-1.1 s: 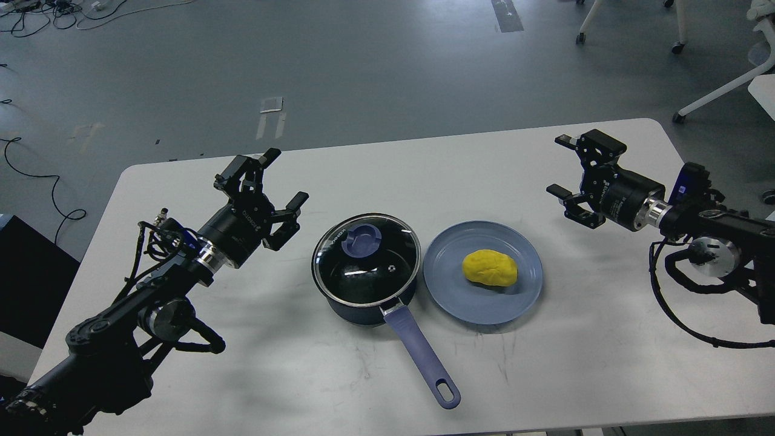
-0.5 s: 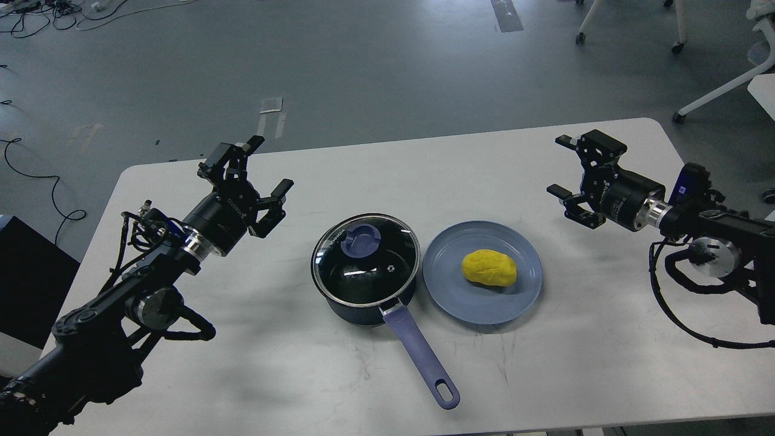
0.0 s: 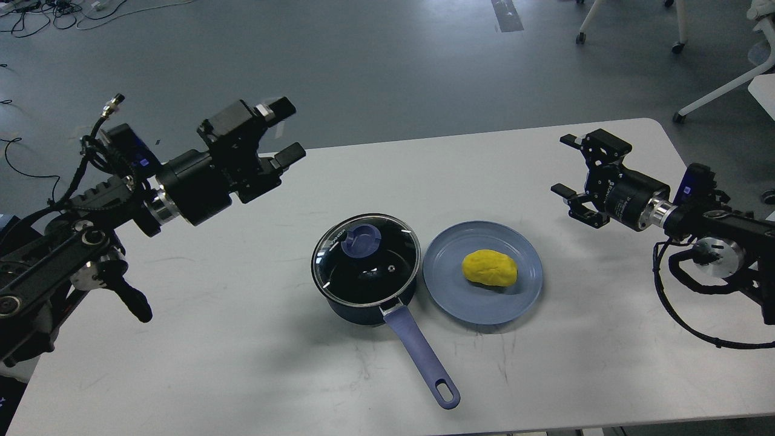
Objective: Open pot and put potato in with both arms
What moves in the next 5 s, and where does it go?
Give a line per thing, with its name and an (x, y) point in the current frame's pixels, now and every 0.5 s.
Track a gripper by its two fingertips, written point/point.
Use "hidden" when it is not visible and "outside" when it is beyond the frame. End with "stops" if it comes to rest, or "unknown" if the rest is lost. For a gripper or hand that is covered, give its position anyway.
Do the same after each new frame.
glass lid with blue knob: (366, 259) (366, 259) (366, 259) (366, 259) (366, 259) (361, 253) (319, 236) (224, 267) (217, 288) (224, 292) (223, 294)
robot's left gripper: (285, 95)/(298, 137) (387, 227)/(358, 198) (376, 255)/(348, 221) (386, 253)/(358, 220) (387, 259)/(361, 228) (387, 249)/(374, 233) (322, 210)/(307, 192) (240, 257)/(222, 241) (234, 276)/(215, 264) (243, 279)/(208, 263) (228, 111)/(220, 145)
robot's right gripper: (566, 137)/(556, 182) (568, 135)/(558, 180) (568, 136)/(557, 182) (568, 136)/(558, 182) (568, 138)/(558, 183) (567, 139)/(557, 184) (569, 139)/(559, 184) (569, 138)/(559, 183) (571, 139)/(561, 185) (572, 139)/(561, 184) (569, 97)/(565, 143)

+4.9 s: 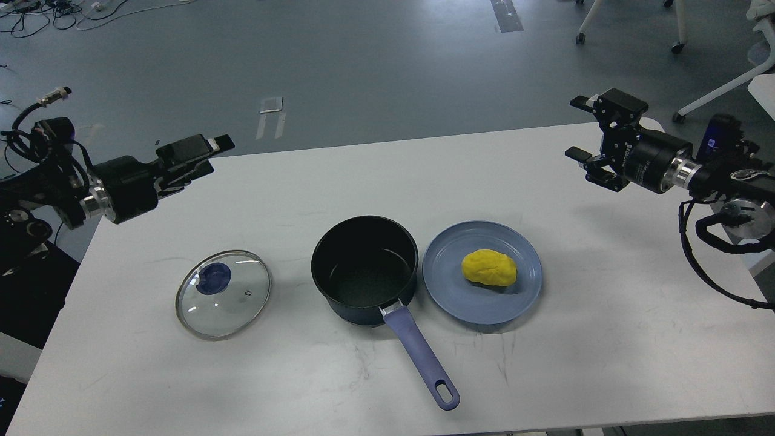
yellow potato: (489, 268) (489, 268) (489, 268) (489, 268) (488, 264) (462, 214) (395, 230) (381, 249) (370, 271) (346, 263) (344, 264)
robot's left gripper: (229, 139)/(211, 162) (247, 105)/(272, 150) (234, 105)/(266, 149) (227, 97)/(260, 142) (227, 97)/(261, 142) (224, 97)/(258, 141) (224, 96)/(258, 141) (225, 96)/(259, 140) (226, 94)/(260, 139) (226, 95)/(262, 139) (234, 112)/(268, 155)
robot's right gripper: (576, 100)/(569, 147) (507, 162)/(535, 181) (504, 254)/(533, 225) (494, 279)/(515, 242) (482, 276)/(487, 265) (474, 229)/(476, 225) (387, 215)/(392, 211) (368, 256)/(391, 237) (377, 219)/(409, 198) (486, 70)/(497, 110) (553, 126)/(535, 173)

